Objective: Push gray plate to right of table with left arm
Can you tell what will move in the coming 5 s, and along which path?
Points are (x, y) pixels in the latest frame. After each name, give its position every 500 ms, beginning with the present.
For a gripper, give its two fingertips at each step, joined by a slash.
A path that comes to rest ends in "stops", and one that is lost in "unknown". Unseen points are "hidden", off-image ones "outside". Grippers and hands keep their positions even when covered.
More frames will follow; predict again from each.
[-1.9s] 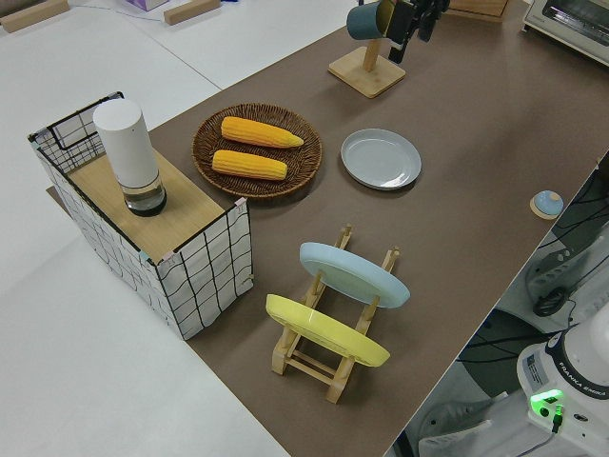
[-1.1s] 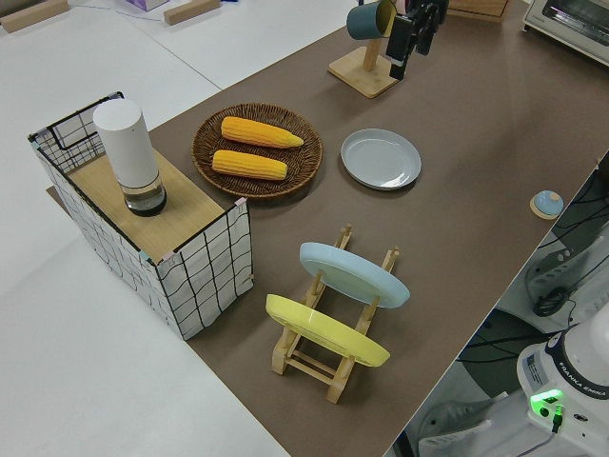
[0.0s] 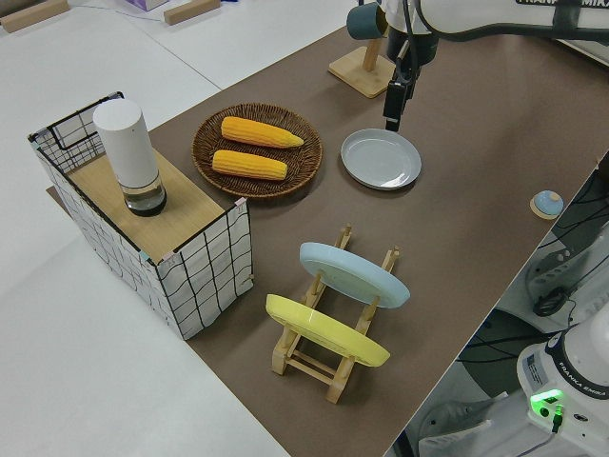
gray plate: (381, 159) (381, 159) (381, 159) (381, 159) (381, 159) (381, 159) (381, 159) (381, 159) (384, 157) (404, 147) (424, 138)
black robot gripper: (392, 129)/(406, 98) (399, 150)/(407, 118) (405, 170)/(407, 138) (411, 190)/(407, 157) (405, 196)/(397, 162) (400, 197)/(392, 170) (395, 196)/(390, 180) (391, 194)/(389, 186) (393, 190)/(392, 186) (414, 179)/(413, 175) (436, 167)/(434, 164)

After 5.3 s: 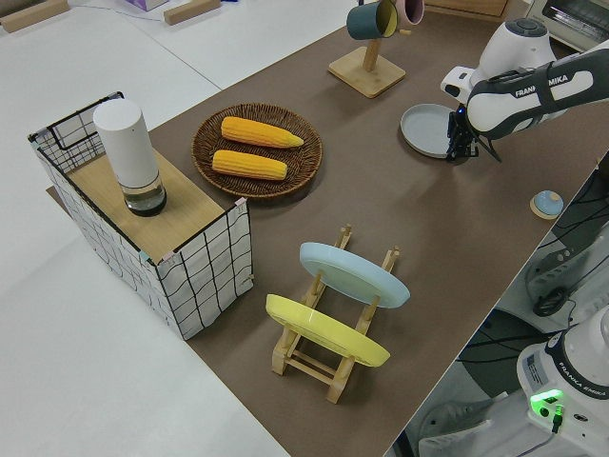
gray plate: (437, 131) (457, 118) (476, 105) (495, 93) (501, 91) (507, 89) stops
black robot gripper: (450, 160)/(448, 156) (470, 146)/(468, 142) (490, 132)/(488, 128) (509, 119)/(507, 115) (514, 118)/(512, 111) (520, 117)/(517, 108) (518, 109)/(514, 95) (512, 98)/(506, 78) (496, 82)/(496, 61) (471, 66)/(482, 47) (450, 56)/(467, 36)

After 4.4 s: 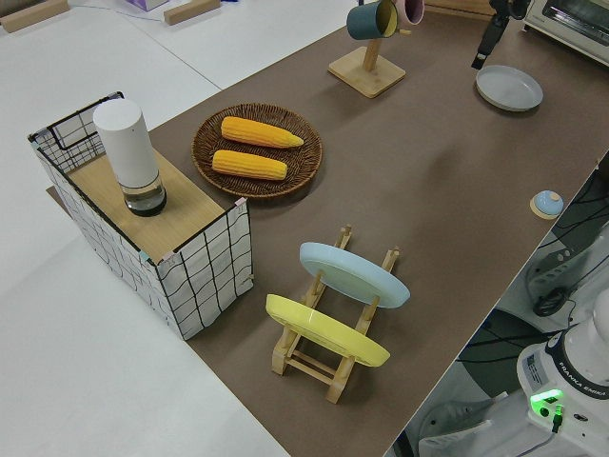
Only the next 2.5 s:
black robot gripper: (476, 68)/(485, 49) (454, 58)/(470, 39) (432, 49)/(455, 28) (434, 53)/(461, 29) (436, 58)/(466, 30) (426, 87)/(456, 59)

